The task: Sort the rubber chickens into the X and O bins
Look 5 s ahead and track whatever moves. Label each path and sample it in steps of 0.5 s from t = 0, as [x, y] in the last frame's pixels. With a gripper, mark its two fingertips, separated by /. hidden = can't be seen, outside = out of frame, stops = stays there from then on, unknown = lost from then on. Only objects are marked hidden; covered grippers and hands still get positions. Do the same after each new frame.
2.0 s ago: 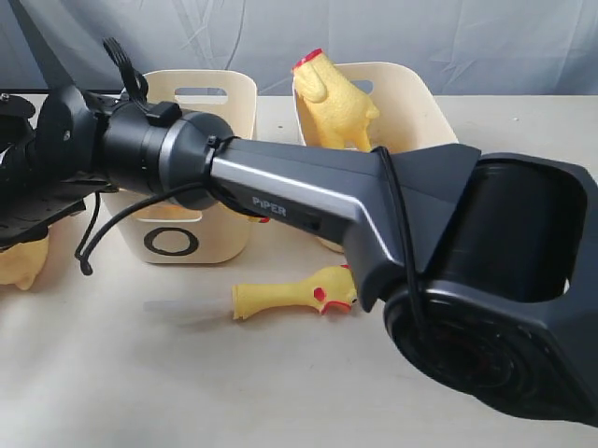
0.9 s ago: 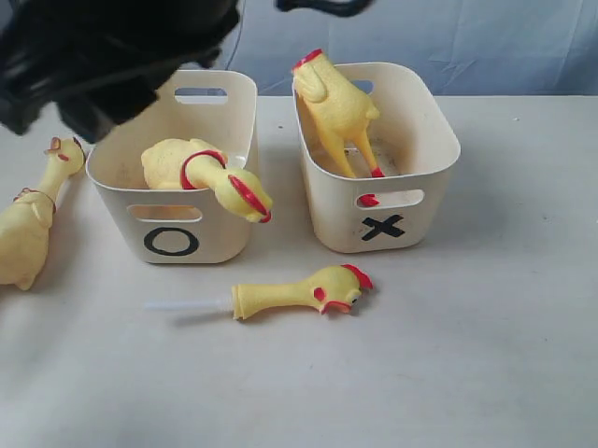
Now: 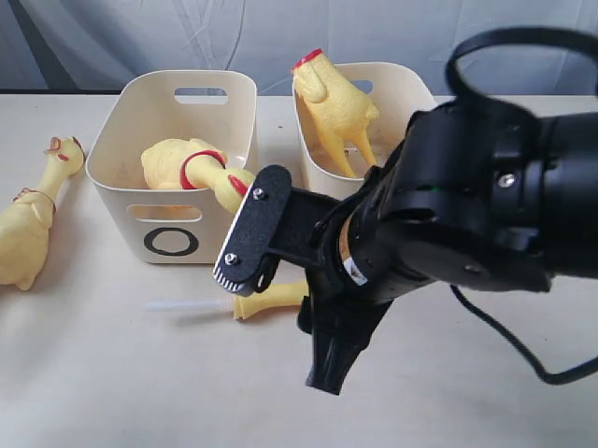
rubber chicken head with white tube: [282, 294] [282, 294] [282, 294] [282, 294] [285, 292] [293, 287] [296, 288] [293, 294] [280, 300] [248, 311] [210, 222]
whole rubber chicken: [198, 176] [198, 176] [198, 176] [198, 176] [199, 176] [201, 174] [203, 173] [205, 172] [205, 171] [207, 169] [211, 168]
robot's right gripper: [321, 321]/[336, 261] [283, 321]/[296, 267] [280, 321]/[290, 267] [240, 334]/[250, 280] [218, 342]/[228, 289] [217, 316]/[229, 267] [243, 298]/[257, 270] [236, 310]/[250, 283] [234, 321]/[248, 293] [199, 322]/[216, 290] [182, 222]/[208, 188]

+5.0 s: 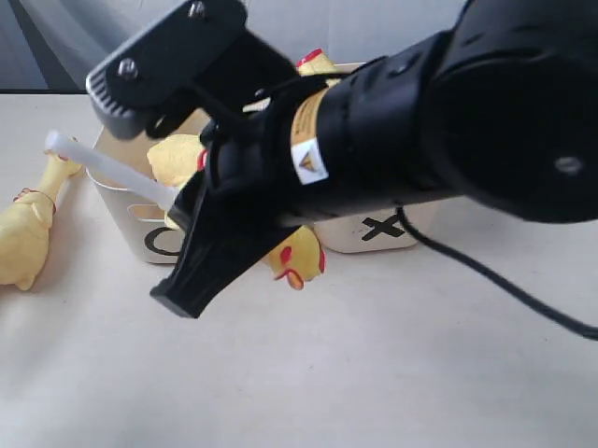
rubber chicken head with white tube: [210, 222] [285, 117] [359, 11] [352, 78] [344, 161] stops
robot's right gripper: [182, 222]/[208, 188] outside outside [345, 5]/[371, 4] [342, 9]/[386, 8] outside outside outside outside outside outside

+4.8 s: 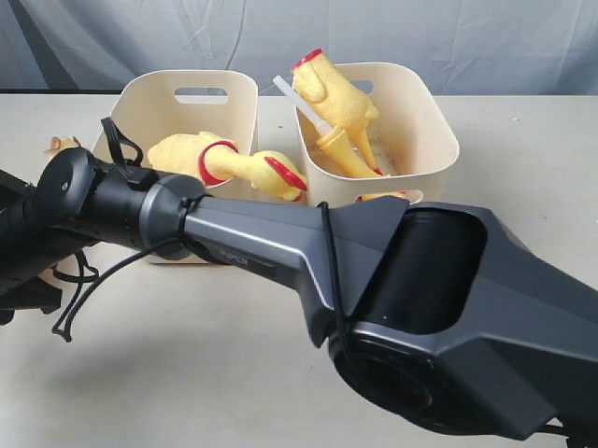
whole rubber chicken: [28, 227] [24, 226] [19, 225] [16, 201] [14, 143] [12, 84] [45, 47] [75, 81] [136, 102] [142, 109] [145, 116]
robot's right gripper: outside outside outside outside outside outside outside outside [50, 57]/[64, 59] [64, 80]/[77, 83] [41, 80]/[98, 90]

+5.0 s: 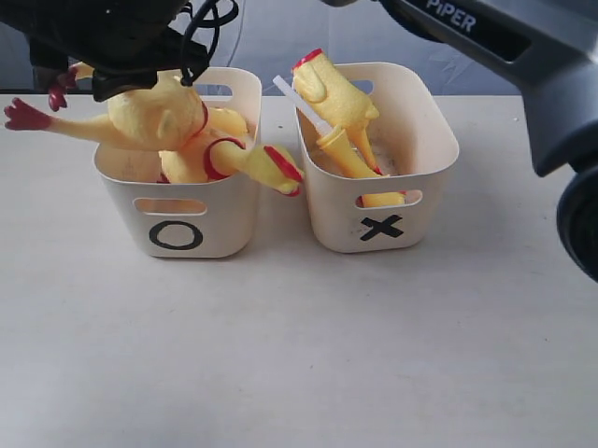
whole rubber chicken: [145, 116] [106, 137] stops
robot's right gripper: [41, 80]/[98, 90] [30, 51]/[112, 66] [90, 11]/[172, 19] outside outside outside outside outside outside outside outside

